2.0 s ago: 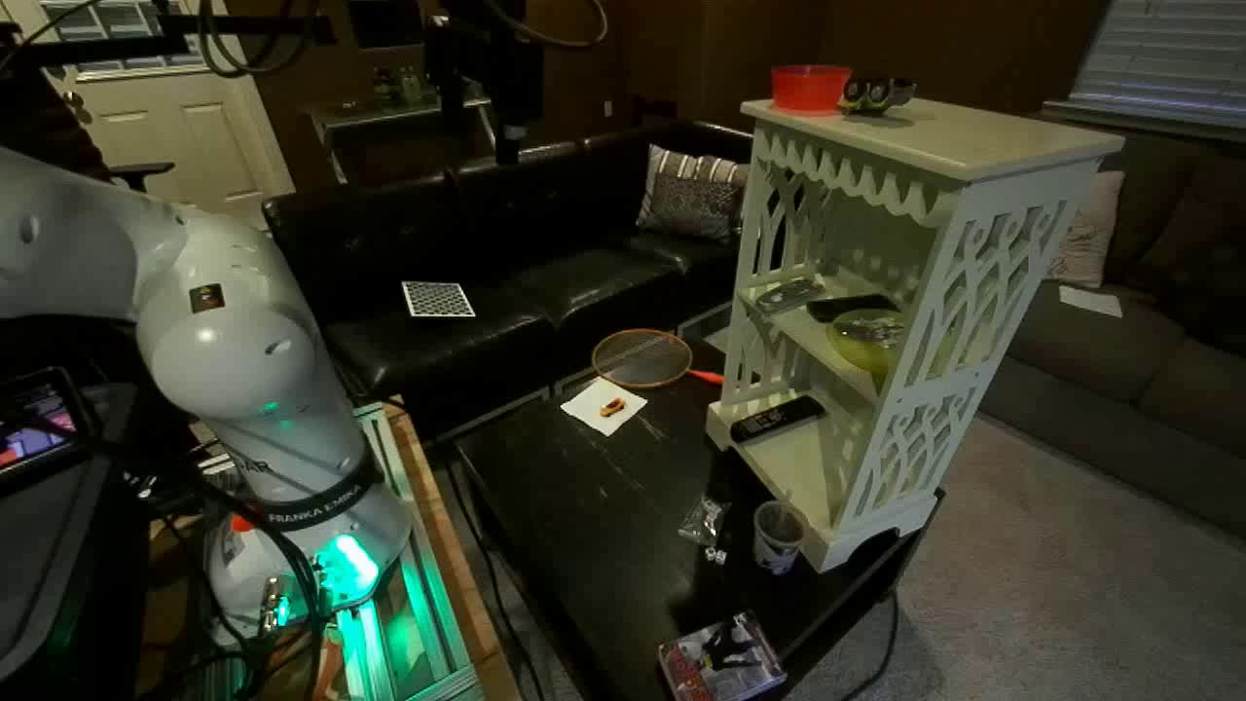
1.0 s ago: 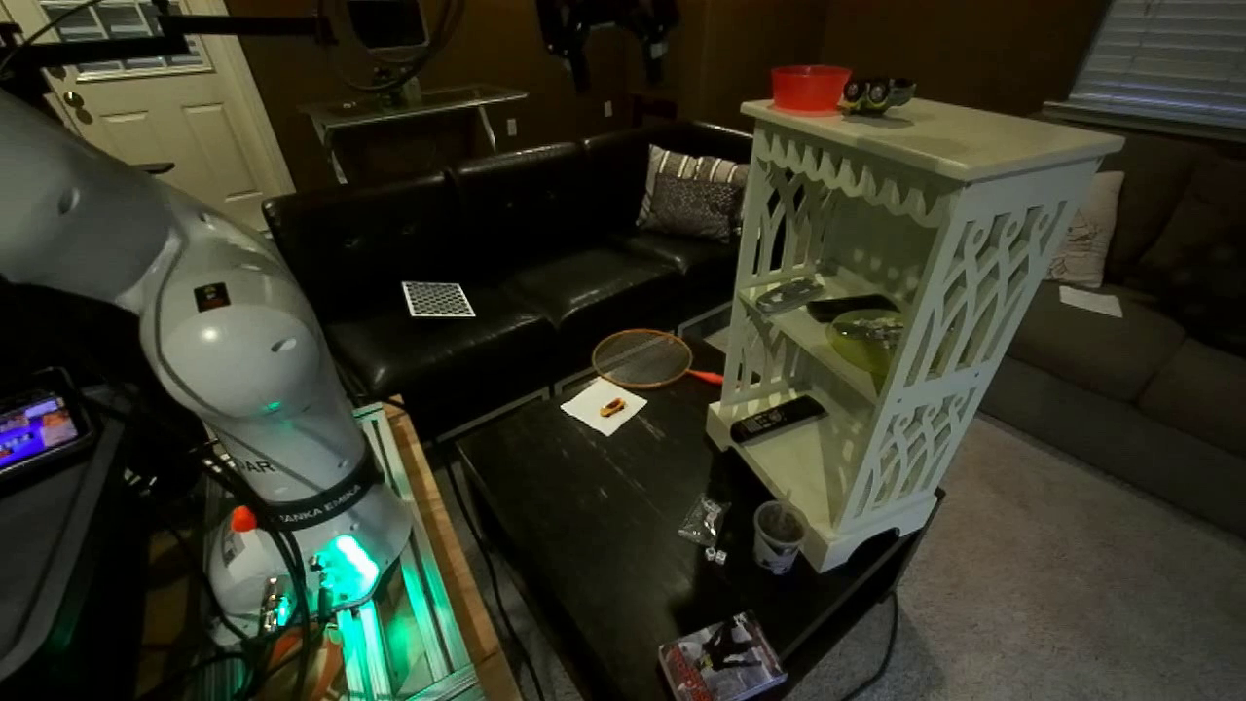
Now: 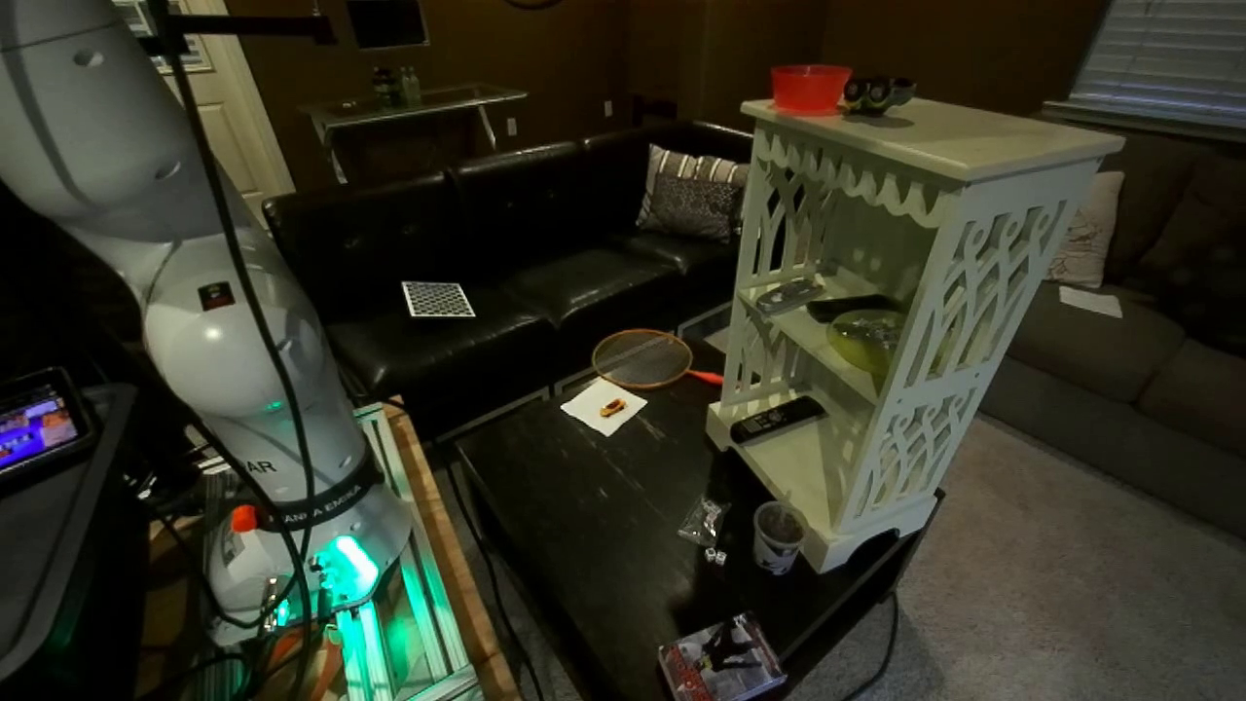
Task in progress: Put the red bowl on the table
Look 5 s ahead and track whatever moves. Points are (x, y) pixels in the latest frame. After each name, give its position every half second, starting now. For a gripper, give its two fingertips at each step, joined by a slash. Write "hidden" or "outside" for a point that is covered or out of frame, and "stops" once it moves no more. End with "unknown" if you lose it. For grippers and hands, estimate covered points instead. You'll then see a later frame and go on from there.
red bowl: (810, 90) (810, 90) (810, 90) (810, 90) (810, 90) (810, 90) (810, 90) (810, 90) (810, 90) (815, 82) (797, 22)
gripper: outside outside (803, 18)/(744, 46) (803, 52)/(752, 74) (783, 60)/(759, 68) (763, 59)/(761, 60) (795, 46)/(763, 58) (806, 67)/(754, 87) (798, 81)/(769, 93) (788, 85)/(786, 86) (779, 27)/(778, 28)

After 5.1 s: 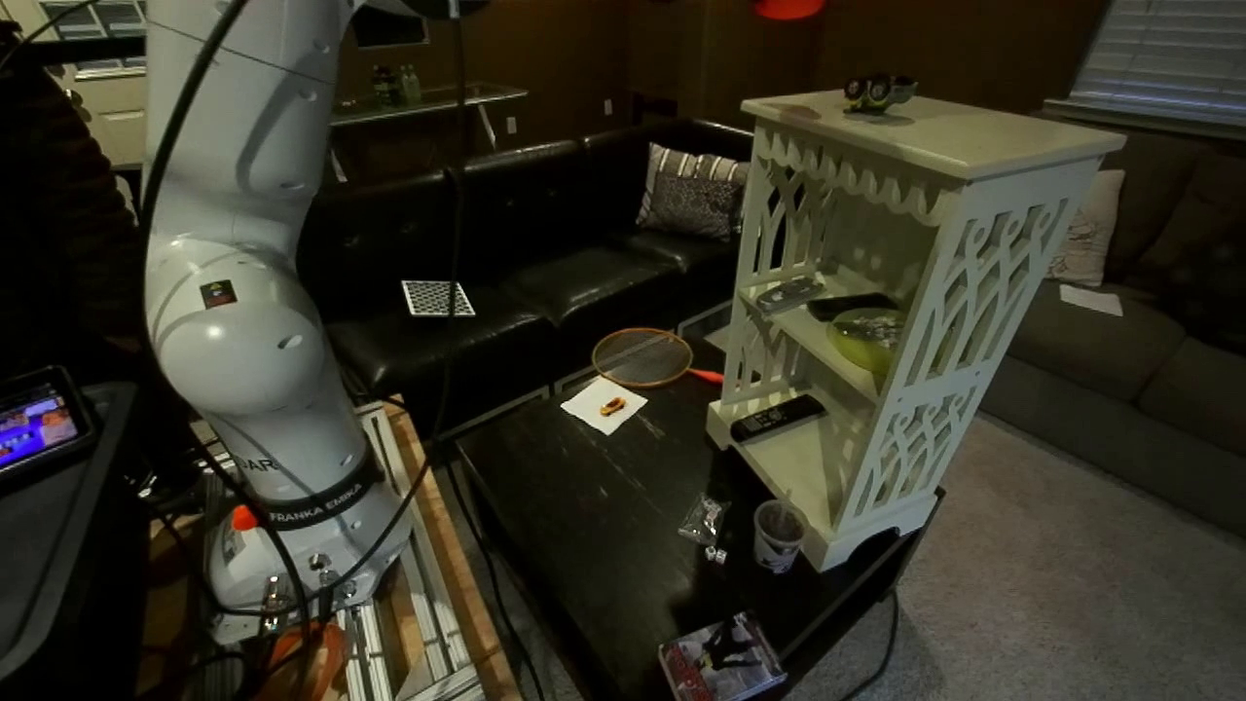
red bowl: (788, 0) (709, 7) (656, 119) (641, 170) (648, 210) (623, 319) (568, 398) (580, 407) (575, 439) (578, 465) (586, 481)
gripper: outside outside (624, 106)/(622, 105) (611, 148)/(610, 148) (622, 195)/(620, 195) (601, 302)/(600, 301) (554, 374)/(554, 372) (570, 386)/(569, 385) (558, 433)/(557, 432) (572, 437)/(571, 436) (586, 462)/(585, 461)

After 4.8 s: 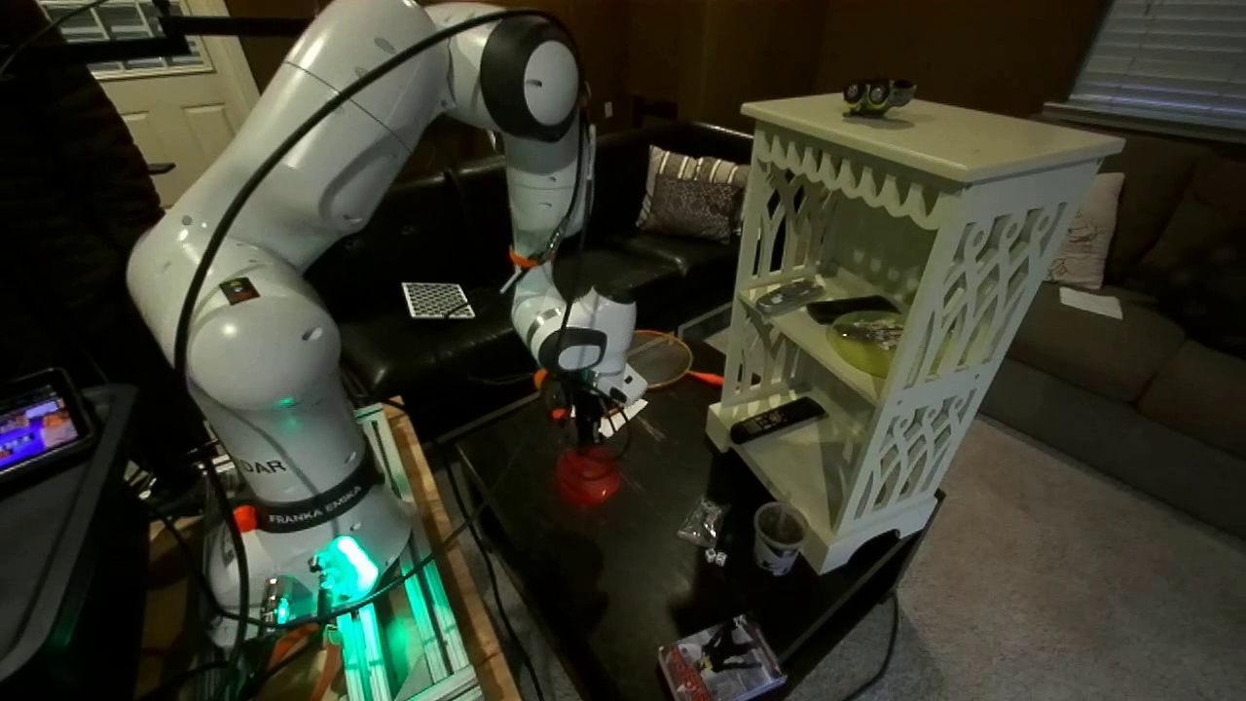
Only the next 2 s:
red bowl: (588, 475) (583, 490) (583, 498) stops
gripper: (585, 453)/(585, 452) (585, 469)/(585, 469) (591, 481)/(591, 480) (592, 485)/(593, 480) (587, 481)/(588, 463)

